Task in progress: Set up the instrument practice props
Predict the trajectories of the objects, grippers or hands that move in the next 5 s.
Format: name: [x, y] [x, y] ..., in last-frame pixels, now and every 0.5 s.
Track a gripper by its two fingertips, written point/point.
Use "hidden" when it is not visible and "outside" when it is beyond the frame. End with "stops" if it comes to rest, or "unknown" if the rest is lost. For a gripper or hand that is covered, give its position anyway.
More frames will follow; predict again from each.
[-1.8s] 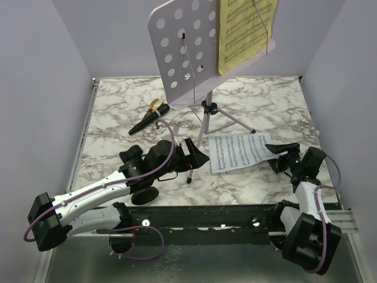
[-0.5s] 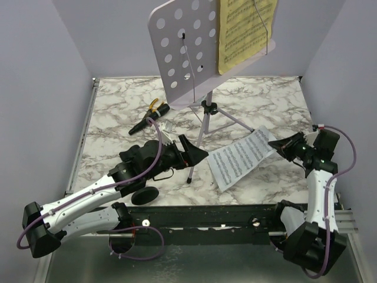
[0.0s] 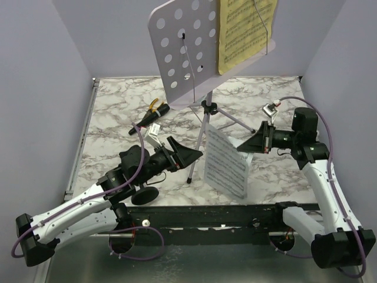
white sheet music page: [227, 163] [214, 178] [207, 187] [204, 189] [195, 183] [185, 167] [187, 154] [192, 152] [207, 133] [214, 168] [213, 207]
robot's left gripper: [192, 156]/[202, 153] [185, 146]/[196, 150] [205, 169]/[214, 174] [212, 182]/[212, 182] [198, 165]/[198, 165] [166, 149]/[166, 149] [157, 142]/[157, 142] [155, 140]/[155, 140] [145, 142]/[150, 143] [131, 149]/[140, 149] [191, 166]/[201, 175]
robot's right gripper: [238, 148]/[238, 148] [220, 171]/[220, 171] [215, 179]/[215, 179] [214, 180]/[214, 180] [213, 166]/[217, 156] [223, 162]/[222, 152] [224, 162]/[215, 156] [228, 155]/[225, 153] [237, 135]/[237, 135] [227, 156]/[227, 156] [223, 189]/[223, 189]

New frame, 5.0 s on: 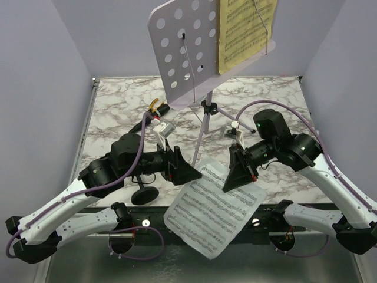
white sheet music page: [213, 208] [208, 202] [191, 185] [166, 144] [123, 104] [121, 92] [127, 83] [132, 75] [125, 66] [134, 61] [147, 57]
robot's left gripper: [192, 167]/[202, 175] [202, 186]/[202, 190] [198, 175]/[198, 175] [152, 145]/[152, 145] [107, 114]/[107, 114] [118, 91]/[118, 91] [72, 109]/[72, 109] [117, 81]/[117, 81] [108, 72]/[108, 72] [122, 64]/[122, 64] [131, 57]/[131, 57]
robot's right gripper: [223, 189]/[223, 189] [223, 188]/[223, 188] [218, 174]/[218, 166] [213, 127]/[218, 117] [199, 87]/[206, 81] [191, 72]/[194, 70] [191, 69]/[194, 66] [188, 68]/[190, 67] stops

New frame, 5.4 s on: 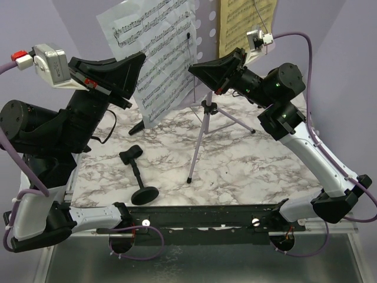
white sheet music page: [156, 54] [173, 51] [180, 49] [183, 48] [178, 48] stops
robot's left gripper: [144, 51]/[144, 51] [168, 44]/[168, 44] [164, 38]/[164, 38] [168, 41]/[168, 41] [148, 40]/[155, 41] [100, 60]/[117, 63] [131, 151]/[147, 147] [138, 170]/[156, 159] [126, 170]/[141, 156] [134, 166]/[142, 157] [127, 135]/[133, 129]
robot's right gripper: [189, 67]/[189, 67] [189, 67]/[189, 67] [189, 67]/[189, 67] [189, 69]/[190, 66] [203, 77]/[209, 67] [264, 99]/[276, 89] [230, 148]/[244, 146] [216, 157]/[227, 157] [217, 159]/[226, 157] [218, 161]/[228, 159] [218, 162]/[228, 161]

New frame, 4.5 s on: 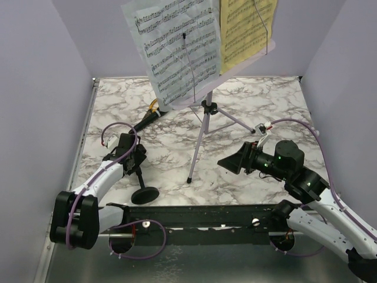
black desktop microphone stand: [140, 176] [141, 175] [142, 173] [145, 167] [148, 160] [154, 152] [160, 147] [164, 149] [163, 153] [165, 156] [166, 156]
robot's left gripper: [134, 166]/[142, 157] [127, 135]/[133, 129] [134, 167]/[146, 155] [141, 161]/[145, 156] [139, 132]/[143, 130] [153, 135]/[156, 136] [162, 128]/[165, 130] [162, 131]/[165, 134] [163, 135]/[165, 138] [165, 136]/[167, 139] [167, 140]/[169, 142]
robot's right gripper: [218, 161]/[228, 160] [218, 162]/[228, 161] [217, 162]/[227, 161] [218, 162]/[227, 161] [219, 162]/[228, 160] [217, 161]/[227, 160] [216, 160]/[226, 159] [204, 166]/[213, 162] [169, 170]/[178, 158] [160, 163]/[167, 153] [162, 173]/[171, 159]

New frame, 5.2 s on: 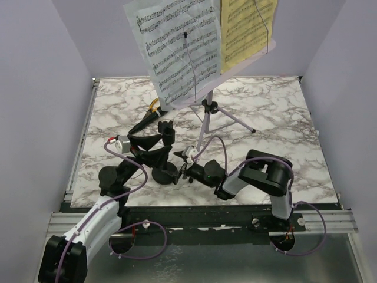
black desktop microphone stand: [166, 154] [160, 156] [159, 153] stops
black handheld microphone: [150, 119] [150, 119] [150, 119] [150, 119] hidden hidden [138, 100] [82, 91] [62, 86] [128, 120] [162, 126]
robot's left gripper: [162, 135]/[171, 144] [145, 141]/[155, 151] [125, 132]/[140, 123] [118, 118]/[135, 108] [146, 123]/[161, 122] [157, 125]/[165, 127] [145, 116]/[151, 116] [100, 106]/[106, 101] [81, 101]/[87, 98] [140, 138]/[145, 147] [160, 149]/[163, 156]
robot's right gripper: [162, 170]/[173, 154] [169, 174]/[179, 157] [184, 180]/[193, 162] [208, 180]/[219, 166] [205, 183]/[217, 170] [200, 181]/[213, 169] [200, 176]/[214, 168] [201, 174]/[216, 168] [198, 172]/[214, 164] [194, 164]/[204, 148] [146, 161]/[159, 138]

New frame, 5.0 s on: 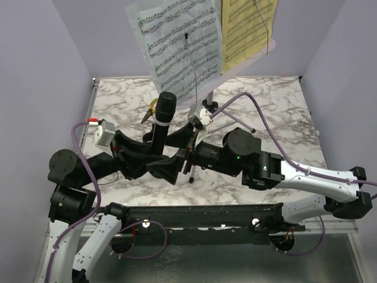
black handheld microphone: [162, 126] [167, 134] [195, 144] [210, 158] [207, 166] [207, 167] [200, 169] [188, 165] [178, 162] [175, 162] [174, 162]
robot's left gripper: [160, 149]/[163, 155] [161, 159]/[164, 166] [153, 154]/[164, 171] [133, 142]/[151, 137] [142, 122]/[160, 119] [149, 123]/[157, 122] [145, 127]/[147, 126] [138, 138]/[138, 138] [131, 142]/[131, 141] [120, 140]/[140, 134] [135, 133]/[154, 139]
robot's right gripper: [147, 162]/[160, 139] [146, 136]/[160, 128] [178, 137]/[186, 132] [196, 152]/[203, 147] [193, 161]/[200, 156] [194, 162]/[200, 157] [189, 163]/[195, 157] [175, 164]/[181, 157] [164, 160]/[170, 153] [154, 157]/[160, 148] [160, 161]/[166, 153]

